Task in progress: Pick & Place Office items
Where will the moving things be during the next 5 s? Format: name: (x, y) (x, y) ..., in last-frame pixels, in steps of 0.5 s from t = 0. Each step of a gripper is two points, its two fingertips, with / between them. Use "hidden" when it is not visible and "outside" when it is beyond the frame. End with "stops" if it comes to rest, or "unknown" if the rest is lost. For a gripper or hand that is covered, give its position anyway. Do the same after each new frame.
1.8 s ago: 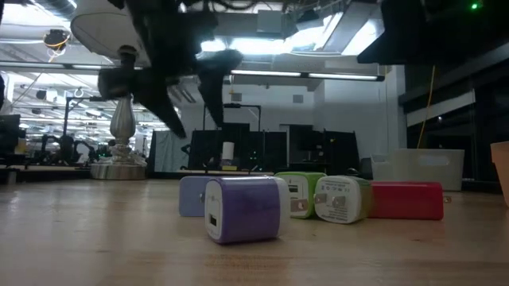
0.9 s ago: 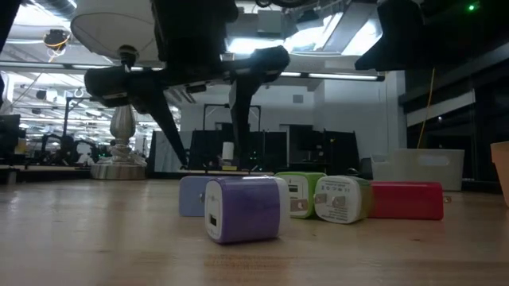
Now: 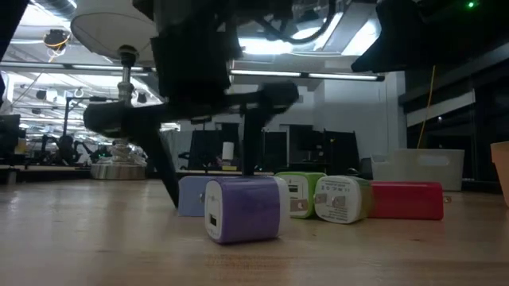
light blue charger: (211, 196) (208, 197) (246, 191) (303, 152) (371, 82) hidden hidden hidden hidden hidden hidden
lime green charger: (301, 195) (301, 195) (310, 195) (347, 193) (355, 193) stops
red charger: (402, 200) (402, 200) (402, 200) (416, 200) stops
robot's left gripper: (244, 193)/(179, 206) (237, 204)/(173, 214) (270, 194)/(223, 209) (319, 149)/(294, 168) (382, 78)/(375, 87) (403, 6)/(405, 2) (480, 40)/(492, 34) outside outside outside outside
robot's right gripper: (352, 69)/(367, 71) (352, 69)/(367, 71) (352, 70)/(367, 72) (335, 15)/(353, 14) outside outside stops

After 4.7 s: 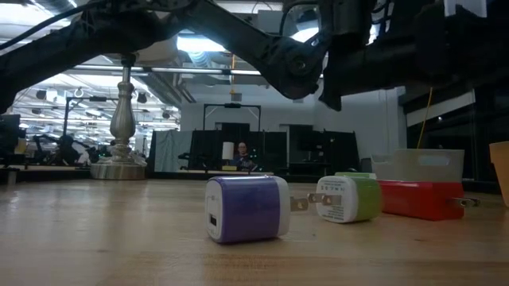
robot's left gripper: outside (471, 88)/(473, 78) (403, 50)/(395, 40) (352, 16)/(346, 5) outside outside outside outside outside outside (75, 15)/outside

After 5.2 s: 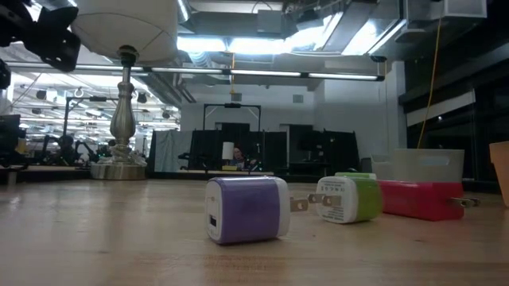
robot's left gripper: (75, 11)/outside (62, 3)/outside outside (111, 63)/(89, 40) (125, 99)/(105, 83) (192, 118)/(175, 115) (259, 142)/(251, 143) (323, 145)/(321, 143) (353, 172)/(353, 172) (343, 199)/(342, 201) (362, 184)/(365, 185)
robot's right gripper: outside outside outside outside outside/(355, 1) outside stops

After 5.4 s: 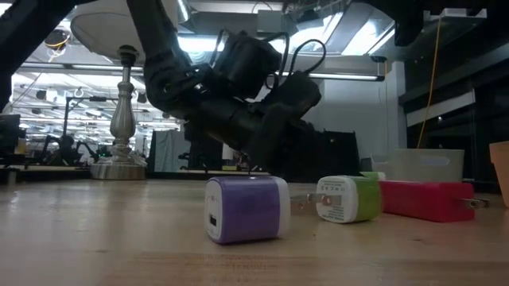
lime green charger: (364, 192) (347, 56) (308, 30) (297, 19) (293, 5) (288, 0) hidden hidden (291, 3) (317, 32) (428, 85)
red charger: (426, 201) (444, 202) stops
robot's left gripper: (361, 185)/(363, 184) (354, 40)/(346, 20) (310, 41)/(302, 21) (299, 22)/(289, 2) (300, 5)/outside outside outside outside outside (298, 62)/(289, 45) (295, 81)/(287, 70)
robot's right gripper: outside outside outside outside outside outside outside outside outside (303, 26)/(306, 29) (425, 101)/(424, 109)

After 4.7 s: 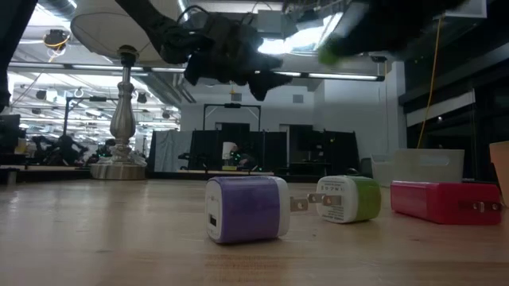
lime green charger: (335, 51) (491, 108) hidden hidden hidden hidden hidden hidden hidden hidden hidden
olive green charger: (348, 199) (348, 199) (348, 199) (348, 199) (348, 199) (348, 199) (348, 199) (348, 199) (347, 199) (351, 191) (404, 104)
robot's left gripper: (292, 77)/(284, 62) (299, 65)/(288, 55) (299, 60)/(288, 50) (293, 81)/(278, 69) (304, 94)/(299, 87) (311, 82)/(334, 71) (336, 132)/(374, 120) (334, 120)/(381, 110) (329, 188)/(378, 192) (331, 212)/(372, 220) (410, 118)/(437, 114)
robot's right gripper: (329, 50)/(331, 56) (503, 107)/(496, 118) outside outside (500, 20)/(492, 66) outside/(406, 22) outside outside outside outside outside

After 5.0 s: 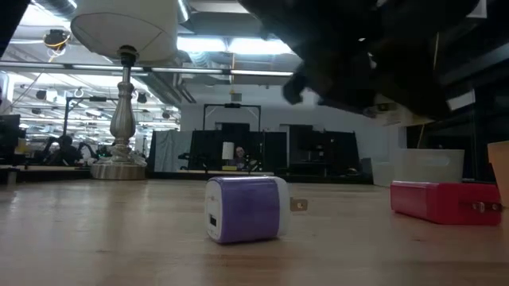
olive green charger: (404, 104) (480, 44) (489, 37) hidden hidden hidden hidden hidden hidden hidden hidden
robot's left gripper: (410, 118)/(437, 114) (507, 42)/outside outside outside outside outside outside outside (505, 80)/outside outside outside

